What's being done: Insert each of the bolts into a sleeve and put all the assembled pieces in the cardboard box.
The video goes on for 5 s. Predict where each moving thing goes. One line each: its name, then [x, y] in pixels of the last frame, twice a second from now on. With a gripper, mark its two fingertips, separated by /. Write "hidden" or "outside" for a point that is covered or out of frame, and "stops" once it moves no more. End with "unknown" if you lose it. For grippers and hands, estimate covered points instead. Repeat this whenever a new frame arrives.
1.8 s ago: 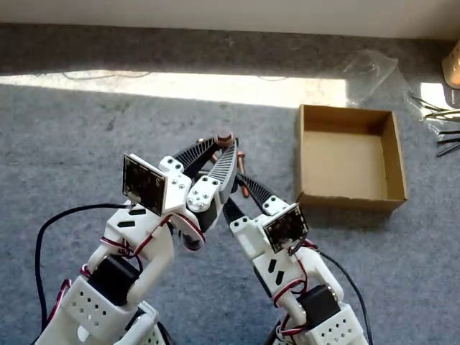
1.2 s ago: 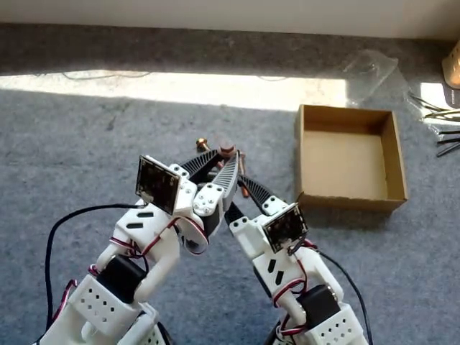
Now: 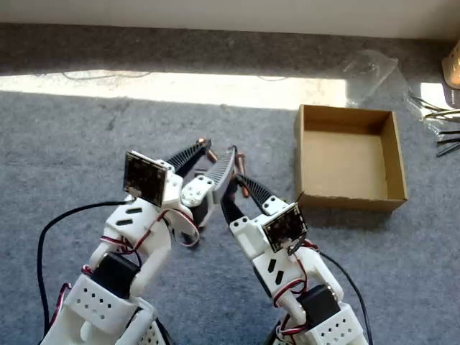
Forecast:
copper bolt: hidden [232, 177] [268, 167] [293, 169] [309, 163] [320, 159] hidden [321, 165] [314, 165] hidden [309, 166]
black sleeve: [229, 183] [233, 182] [268, 172] [293, 175] hidden hidden hidden hidden [310, 157] hidden [308, 158]
left gripper: [209, 142]/[234, 147] [140, 123]/[148, 125] [108, 137]/[112, 137] [112, 156]/[115, 156] [114, 163]/[118, 163] [115, 167]/[119, 167] [115, 167]/[119, 167] [115, 168]/[119, 168] [117, 177]/[120, 177] [109, 186]/[113, 186] [105, 193]/[108, 193]
right gripper: [221, 185]/[237, 175] [224, 183]/[240, 174] [259, 172]/[276, 166] [284, 175]/[301, 171] [301, 163]/[317, 161] [314, 152]/[329, 152] [313, 158]/[329, 156] [312, 158]/[333, 156] [320, 141]/[345, 139] [276, 159]/[298, 151] [231, 191]/[251, 179]

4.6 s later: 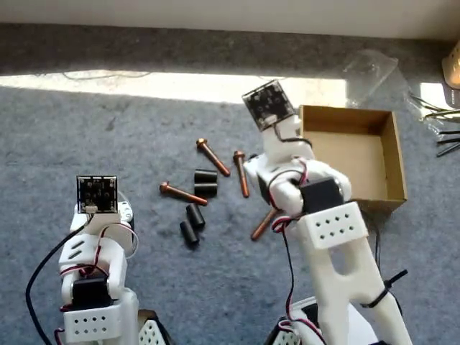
left gripper: [107, 188]/[111, 188] [104, 195]/[108, 195] [99, 196]/[103, 196] [83, 195]/[87, 194] stops
right gripper: [264, 165]/[286, 155] [223, 198]/[242, 185] [202, 218]/[219, 203] [185, 220]/[203, 206] [175, 224]/[193, 211] [174, 227]/[192, 214] [179, 225]/[200, 215] [183, 223]/[204, 215] [177, 226]/[198, 218] [177, 234]/[199, 226] [179, 236]/[200, 228]

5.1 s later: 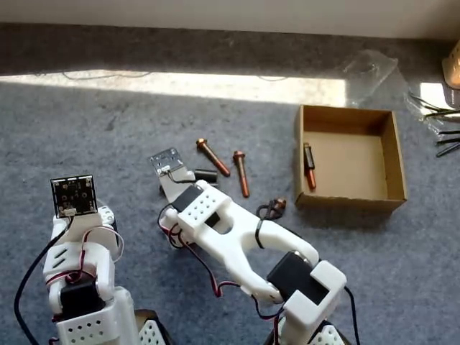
left gripper: [85, 196]/[88, 196] [85, 196]/[88, 196] [85, 196]/[88, 196] [88, 195]/[92, 194] [91, 194]/[95, 193] [94, 193]/[98, 192] [105, 188]/[109, 188] [116, 184]/[120, 184] [127, 179]/[131, 180] [128, 173]/[132, 173] [143, 173]/[149, 173]
right gripper: [179, 236]/[200, 228] [182, 236]/[197, 229] [177, 224]/[192, 217] [212, 203]/[228, 197] [247, 182]/[264, 176] [282, 161]/[300, 156] [275, 173]/[293, 168] [269, 185]/[287, 180] [262, 198]/[280, 193] [267, 201]/[285, 196] [266, 202]/[284, 197]

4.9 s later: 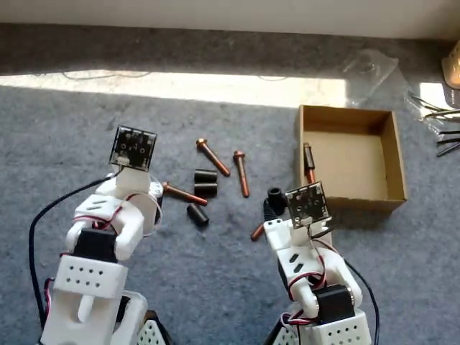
black sleeve: [198, 215] [198, 215] [198, 215] [198, 215] [198, 215] [198, 215] [197, 215] [192, 228] stops
left gripper: [140, 171]/[144, 172] [152, 183]/[165, 180] [150, 188]/[164, 178] [153, 191]/[166, 177] [158, 194]/[171, 177] [160, 198]/[173, 179] [162, 198]/[174, 182] [164, 194]/[173, 182] [164, 188]/[174, 176] [162, 183]/[175, 173] [162, 183]/[175, 173]

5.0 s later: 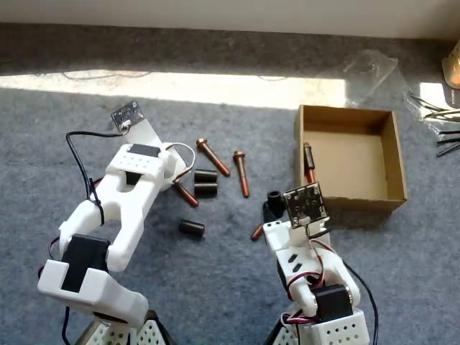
black sleeve: [275, 201] [275, 201] [275, 201] [275, 201] [275, 201] [275, 201] [275, 201] [275, 201] [275, 201] [274, 201] [247, 189]
copper bolt: [180, 189] [177, 190] [163, 192] [159, 191] [158, 191] [159, 191] [160, 190] [162, 181] [163, 173] [156, 165] [150, 151]
left gripper: [162, 183]/[175, 173] [161, 183]/[174, 174] [153, 178]/[166, 176] [142, 177]/[160, 181] [142, 184]/[159, 182] [146, 182]/[161, 179] [151, 177]/[164, 175] [154, 166]/[167, 166] [157, 155]/[171, 156] [152, 142]/[167, 144] [143, 139]/[159, 140]
right gripper: [265, 204]/[283, 199] [265, 204]/[283, 199] [265, 204]/[283, 199] [265, 204]/[283, 199] [265, 204]/[283, 199] [265, 204]/[283, 199] [265, 204]/[283, 199] [265, 204]/[283, 199] [265, 204]/[283, 199] [264, 203]/[282, 198] [238, 191]/[256, 184]

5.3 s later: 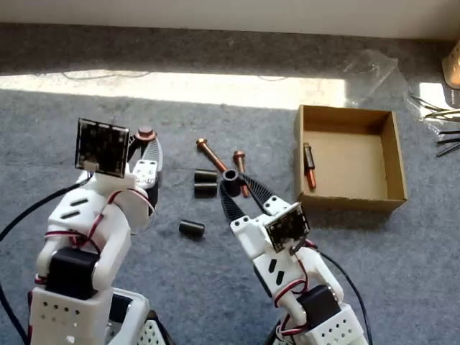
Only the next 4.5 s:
copper bolt: [147, 143] [167, 135] [190, 132] [215, 145] [210, 145] [214, 139] [215, 139] [218, 142] [221, 145] [222, 157]
left gripper: [137, 138]/[155, 137] [158, 128]/[176, 128] [181, 123]/[200, 124] [207, 136]/[227, 139] [202, 137]/[221, 139] [206, 131]/[226, 132] [207, 131]/[226, 131] [210, 134]/[229, 134] [213, 137]/[232, 138] [215, 150]/[233, 151]

